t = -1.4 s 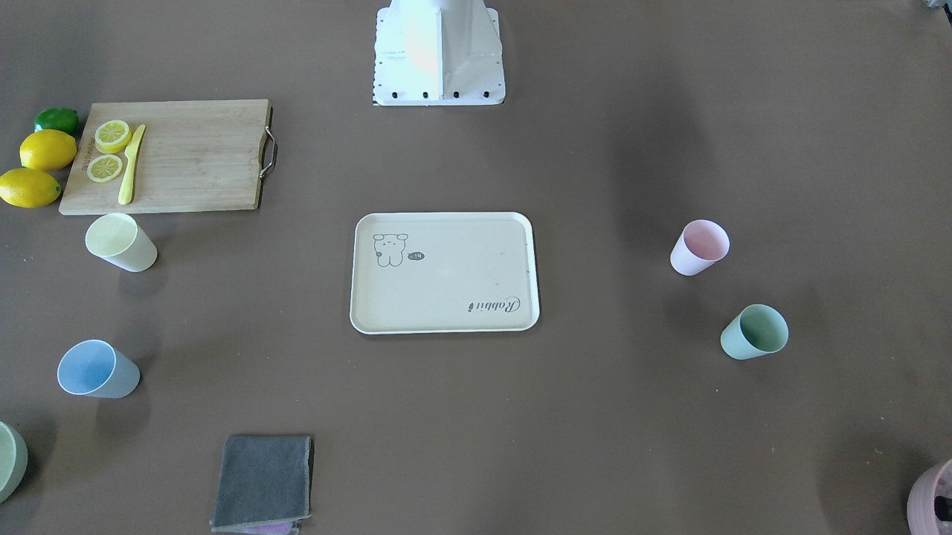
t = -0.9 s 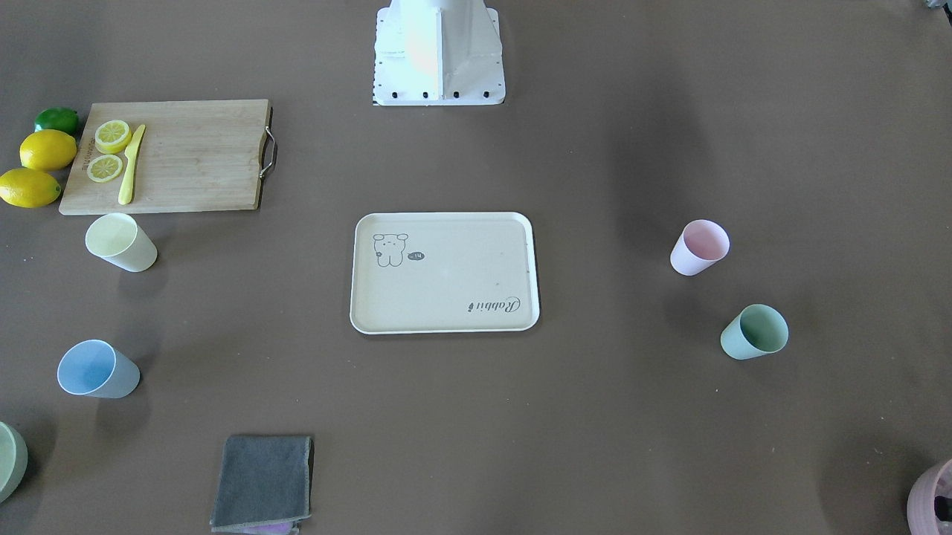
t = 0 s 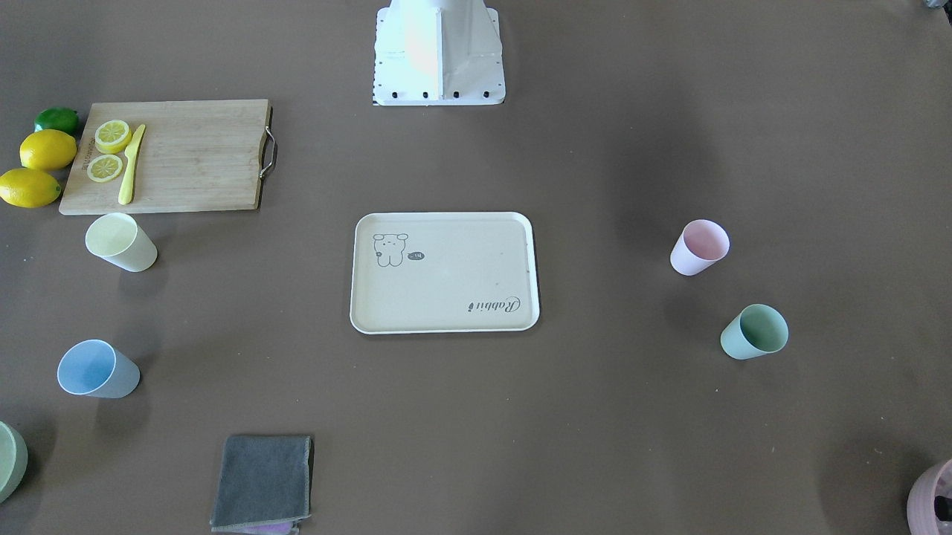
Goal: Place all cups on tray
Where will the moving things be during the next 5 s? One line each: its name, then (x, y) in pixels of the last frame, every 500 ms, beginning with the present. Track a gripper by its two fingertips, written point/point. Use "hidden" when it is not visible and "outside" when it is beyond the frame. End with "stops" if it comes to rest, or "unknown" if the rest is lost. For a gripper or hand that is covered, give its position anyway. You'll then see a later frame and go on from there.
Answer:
pink cup: (699, 247) (699, 247) (699, 247) (698, 246) (687, 242) (677, 236) (669, 229) (633, 223) (562, 219) (501, 216) (501, 218)
robot's left gripper: outside outside (892, 212)/(838, 189) (784, 225)/(738, 212) (739, 252)/(707, 246) (686, 245)/(684, 245) (683, 244)/(681, 243) (658, 238)/(656, 237) (560, 227)/(558, 227) (520, 223)/(518, 223) (530, 224)/(504, 221)

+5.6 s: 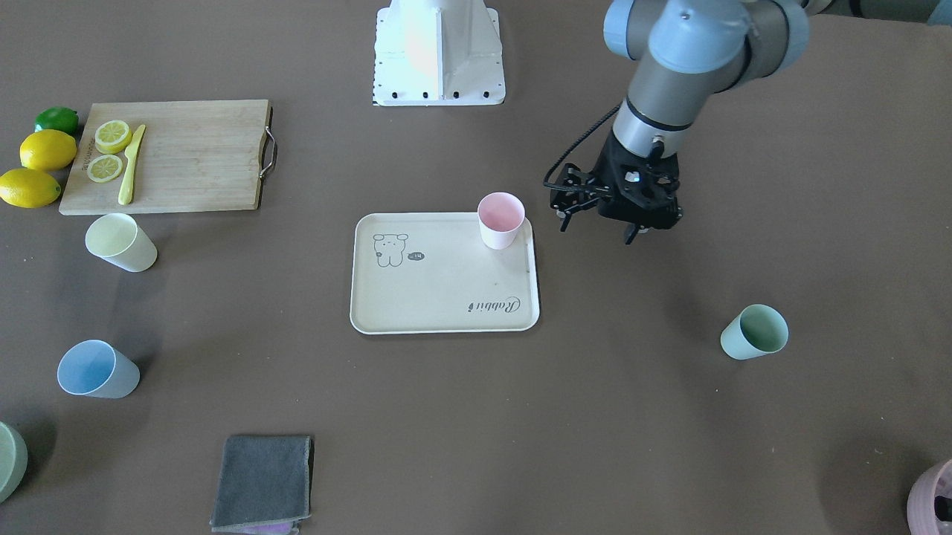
blue cup: (98, 369) (98, 369) (98, 369) (121, 363) (174, 351) (291, 308) (361, 283) (377, 281) (393, 279) stops
robot's left gripper: (624, 240)/(565, 228) (671, 250)/(609, 235) (674, 251)/(612, 236) (674, 252)/(613, 237) (679, 254)/(617, 239) (746, 291)/(680, 275) (788, 326)/(721, 310) (798, 340)/(732, 322) (834, 353)/(769, 332) (821, 366)/(763, 344) (801, 350)/(753, 329)
robot's right gripper: outside (59, 357)/(2, 358) (87, 363)/(42, 363) (86, 364)/(80, 364) (140, 355)/(138, 355) (277, 293)/(276, 292) (370, 266)/(369, 265) (386, 276)/(364, 268) (332, 263)/(274, 246) (178, 239)/(111, 227) (117, 231)/(46, 223)

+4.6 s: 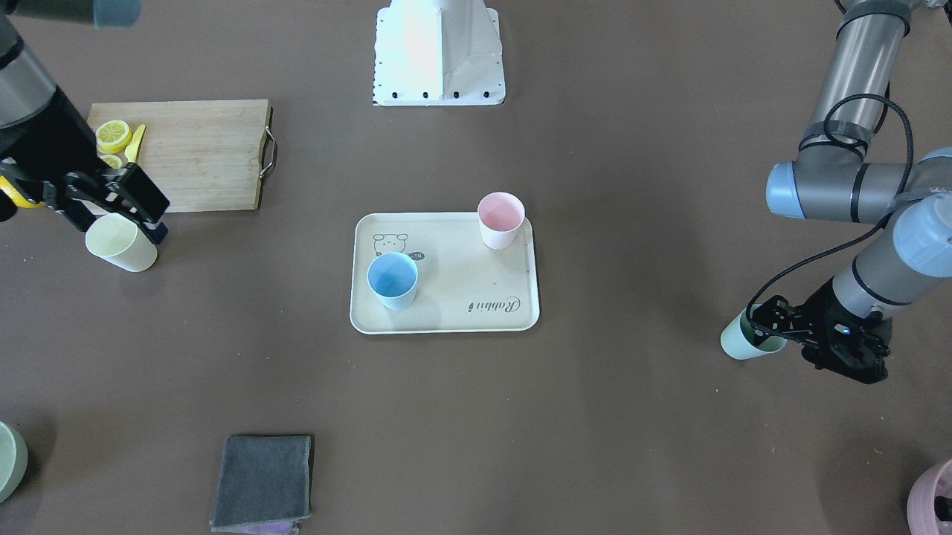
green cup: (754, 331) (739, 323) (724, 314) (649, 291) (576, 283) (522, 291) (500, 293) stops
pale yellow cup: (121, 242) (121, 242) (121, 242) (121, 242) (121, 242) (121, 242) (121, 242) (121, 242) (121, 242) (152, 241) (197, 240)
robot's left gripper: (816, 363)/(759, 341) (795, 349)/(754, 331) (750, 332)/(748, 331) (689, 305)/(688, 304) (555, 280)/(553, 280) (522, 292)/(519, 291) (546, 289)/(503, 277) (642, 286)/(580, 267) (660, 287)/(598, 268) stops
robot's right gripper: (160, 237)/(92, 226) (116, 231)/(45, 223) (87, 232)/(13, 227) (54, 230)/outside (3, 217)/outside outside (38, 227)/outside (82, 227)/(22, 229) (102, 253)/(53, 253) (124, 255)/(84, 255) (137, 245)/(135, 245)

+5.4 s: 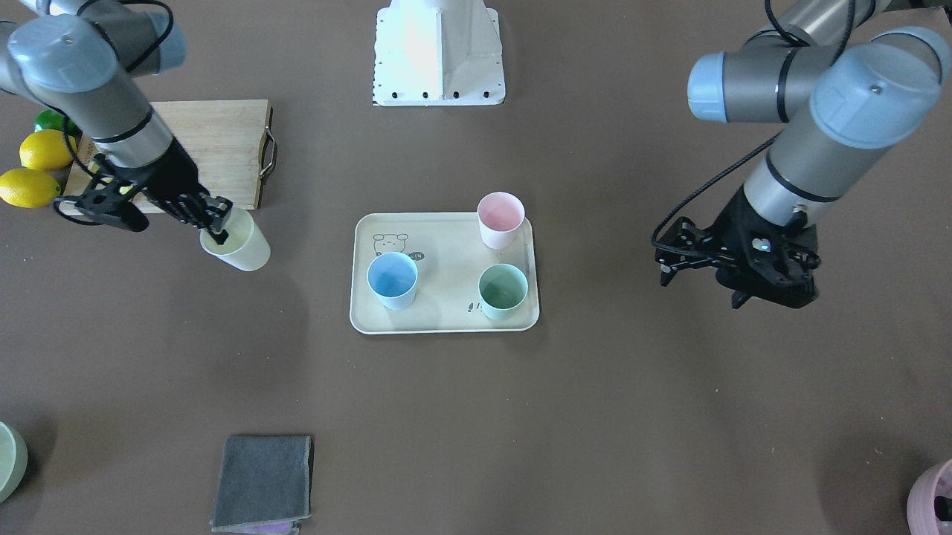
pale yellow cup: (235, 239) (341, 218) (372, 220) (384, 223) stops
robot's left gripper: (731, 303)/(666, 282) (874, 347)/(802, 321) (906, 352)/(834, 325) (914, 342)/(843, 317) outside/(942, 290) outside outside outside outside outside outside
robot's right gripper: (224, 239)/(222, 239) (334, 216)/(332, 216) (369, 214)/(363, 213) (361, 234)/(318, 222) (221, 266)/(157, 255) outside outside outside outside outside outside

